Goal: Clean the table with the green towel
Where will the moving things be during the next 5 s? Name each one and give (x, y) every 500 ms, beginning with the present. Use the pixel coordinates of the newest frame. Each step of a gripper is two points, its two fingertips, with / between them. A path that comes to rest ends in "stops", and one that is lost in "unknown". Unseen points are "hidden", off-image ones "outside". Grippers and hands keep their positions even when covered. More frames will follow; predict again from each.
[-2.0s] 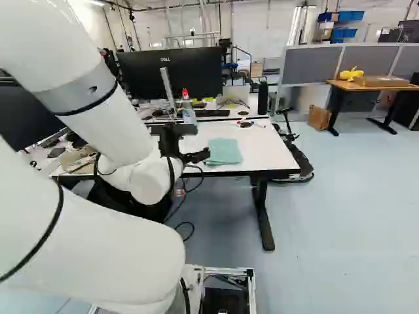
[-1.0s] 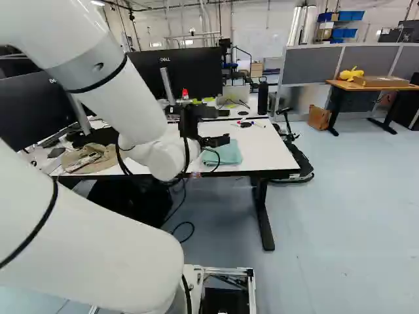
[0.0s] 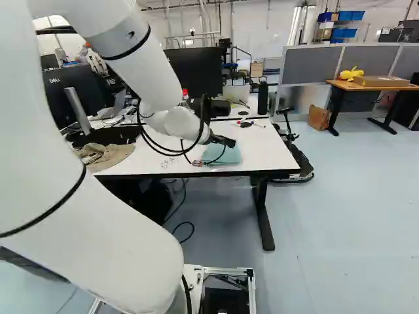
green towel: (223, 152) (223, 152) (223, 152) (223, 152) (223, 152) (223, 152) (222, 152) (220, 152) (220, 151) (217, 147) (212, 141)
robot's right gripper: (204, 142)/(236, 148) (202, 145)/(233, 151) (202, 140)/(232, 145) (208, 139)/(237, 145) (208, 139)/(238, 145) (208, 140)/(238, 146) (209, 144)/(237, 150) (221, 148)/(226, 149) (222, 146)/(225, 147) (222, 140)/(225, 141) (215, 131)/(218, 131)

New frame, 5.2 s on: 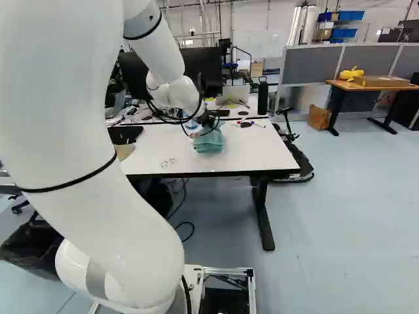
green towel: (209, 139) (201, 136) (193, 134) (187, 132) (185, 134) (183, 135) (183, 139) (182, 143) (183, 146) stops
robot's right gripper: (211, 128)/(214, 128) (202, 126)/(205, 126) (194, 124)/(197, 124) (187, 122)/(190, 122) (182, 122)/(185, 122) (183, 125)/(186, 125) (183, 131)/(186, 131) (181, 135)/(184, 135) (184, 138)/(187, 138) (185, 140)/(188, 140) (186, 145)/(189, 145)

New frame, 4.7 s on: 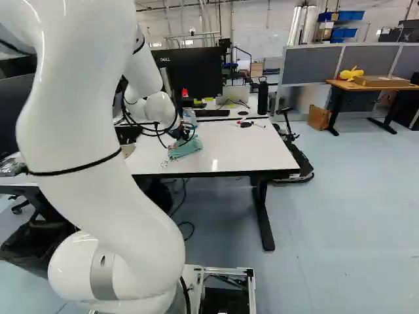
green towel: (185, 147) (185, 148) (185, 148) (187, 148) (193, 149) (198, 148) (199, 145) (199, 142) (194, 141) (188, 140) (182, 143)
robot's right gripper: (186, 142)/(189, 142) (186, 145)/(189, 145) (186, 147)/(189, 147) (186, 147)/(189, 147) (194, 149)/(197, 149) (202, 147)/(205, 147) (204, 142)/(206, 142) (200, 139)/(203, 139) (192, 137)/(195, 138) (184, 138)/(187, 138) (177, 140)/(179, 140)

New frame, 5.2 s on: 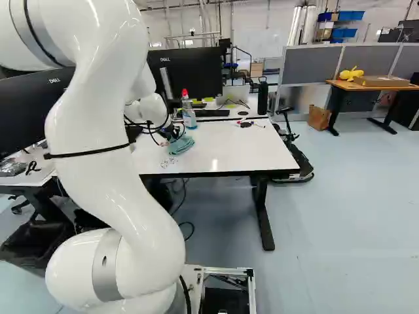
green towel: (181, 145) (183, 148) (188, 149) (194, 148) (195, 145) (191, 142) (185, 144) (181, 147) (184, 149) (189, 151) (194, 152)
robot's right gripper: (176, 142)/(178, 142) (180, 145)/(183, 145) (188, 146)/(191, 146) (197, 144)/(200, 144) (197, 141)/(200, 141) (189, 139)/(192, 139) (180, 140)/(183, 140) (175, 144)/(178, 144) (180, 147)/(183, 147) (188, 149)/(191, 149) (195, 150)/(198, 150)

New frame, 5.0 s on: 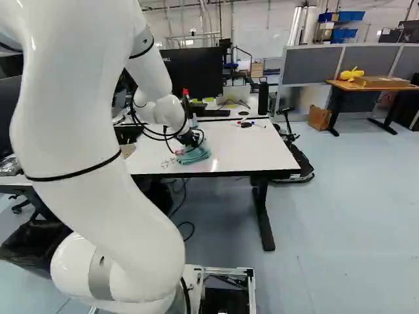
green towel: (194, 152) (194, 152) (193, 153) (191, 157) (190, 160) (188, 157) (178, 154) (169, 153) (160, 155) (156, 159) (155, 162)
robot's right gripper: (195, 150)/(198, 150) (194, 145)/(197, 145) (193, 143)/(196, 143) (190, 147)/(193, 147) (188, 149)/(192, 149) (187, 146)/(191, 146) (179, 140)/(182, 140) (169, 140)/(172, 140) (158, 141)/(162, 141) (152, 146)/(156, 146) (153, 150)/(157, 149)

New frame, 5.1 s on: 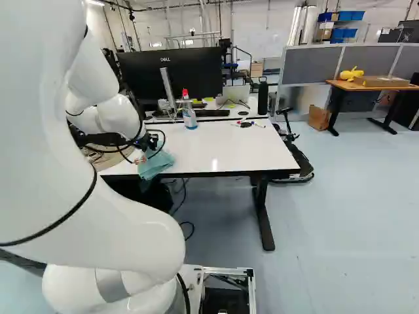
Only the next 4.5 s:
green towel: (155, 163) (156, 165) (156, 166) (156, 166) (160, 171) (169, 172) (174, 169) (174, 165) (170, 163) (165, 165)
robot's right gripper: (153, 151)/(157, 151) (155, 156)/(159, 156) (155, 158)/(159, 158) (155, 160)/(159, 160) (160, 164)/(163, 163) (169, 165)/(173, 165) (177, 161)/(180, 161) (176, 155)/(179, 155) (166, 155)/(170, 155) (157, 158)/(160, 157)

